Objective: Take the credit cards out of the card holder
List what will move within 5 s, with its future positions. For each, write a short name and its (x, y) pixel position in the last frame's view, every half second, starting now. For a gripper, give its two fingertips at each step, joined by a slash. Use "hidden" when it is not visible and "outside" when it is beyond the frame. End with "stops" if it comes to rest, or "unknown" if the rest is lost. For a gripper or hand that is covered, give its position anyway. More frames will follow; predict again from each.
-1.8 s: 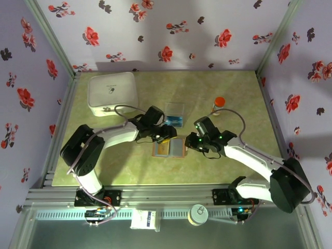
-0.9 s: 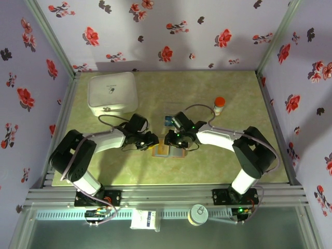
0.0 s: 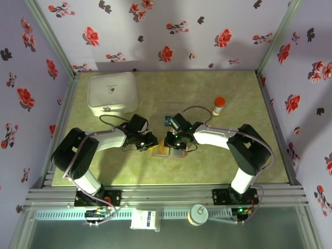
robot's left gripper: (155, 146)/(157, 145) (155, 146)/(157, 145) (155, 145)/(157, 144) (157, 143)/(158, 142) (159, 144)/(159, 144) (159, 144)/(159, 144) (162, 145)/(162, 145) (162, 146)/(162, 146) (162, 145)/(162, 145) (158, 145)/(159, 145) (158, 146)/(158, 146)

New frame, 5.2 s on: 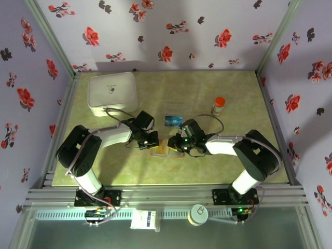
gold credit card: (163, 147) (163, 147) (163, 147) (163, 147) (163, 147) (163, 147) (165, 146) (171, 145) (176, 136) (176, 125) (175, 113)
robot's left gripper: (158, 146)/(158, 146) (158, 146)/(158, 146) (158, 146)/(158, 146) (157, 146)/(158, 146) (159, 147)/(159, 147) (159, 147)/(160, 147) (160, 147)/(160, 147) (160, 147)/(160, 147) (159, 146)/(160, 146) (154, 143)/(155, 143) (148, 143)/(149, 142)
robot's right gripper: (168, 145)/(170, 146) (166, 146)/(168, 147) (166, 147)/(169, 148) (169, 145)/(172, 147) (169, 145)/(172, 147) (168, 146)/(171, 147) (168, 145)/(169, 146) (174, 145)/(174, 145) (178, 136)/(179, 136) (181, 130)/(182, 130) (176, 109)/(177, 109)

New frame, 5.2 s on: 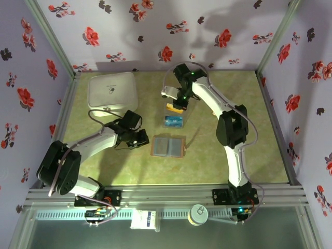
gold credit card: (175, 108) (175, 113) stops
robot's right gripper: (176, 108)/(176, 107) (175, 113)/(175, 112) (175, 113)/(176, 111) (176, 108)/(176, 107) (170, 120)/(170, 120) (172, 114)/(172, 113) (175, 107)/(175, 107) (176, 110)/(176, 109) stops

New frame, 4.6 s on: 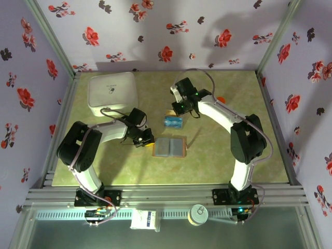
robot's right gripper: (177, 109)/(178, 109) (175, 108)/(176, 108) (173, 107)/(174, 107) (173, 109)/(173, 109) (173, 109)/(175, 109) (173, 110)/(175, 110) (168, 136)/(172, 136) (164, 144)/(168, 145) (163, 145)/(167, 146) (166, 146)/(170, 146) (168, 146)/(170, 146)

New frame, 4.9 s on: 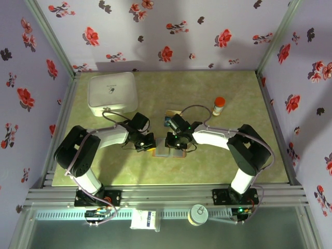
robot's left gripper: (155, 148)/(155, 148) (155, 147)/(155, 147) (155, 147)/(155, 147) (155, 147)/(155, 147) (155, 147)/(155, 147) (154, 146)/(155, 146) (158, 144)/(162, 142) (162, 145)/(165, 144) (167, 142)/(169, 141) (173, 144)/(176, 143) (175, 143)/(180, 141)
robot's right gripper: (167, 145)/(170, 146) (170, 147)/(171, 147) (171, 147)/(172, 147) (165, 145)/(167, 146) (169, 147)/(171, 148) (170, 148)/(172, 148) (170, 148)/(172, 148) (170, 148)/(172, 148) (176, 141)/(179, 141) (186, 141)/(188, 141) (187, 140)/(190, 142)

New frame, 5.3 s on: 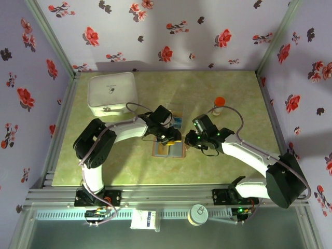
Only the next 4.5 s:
robot's left gripper: (175, 143)/(181, 141) (168, 144)/(174, 141) (156, 146)/(160, 143) (156, 146)/(158, 145) stops
robot's right gripper: (187, 140)/(190, 142) (185, 142)/(189, 144) (171, 143)/(175, 144) (167, 144)/(170, 145) (165, 145)/(168, 146) (167, 145)/(170, 146) (167, 144)/(171, 145) (166, 143)/(169, 144) (165, 145)/(168, 146) (168, 145)/(171, 146)

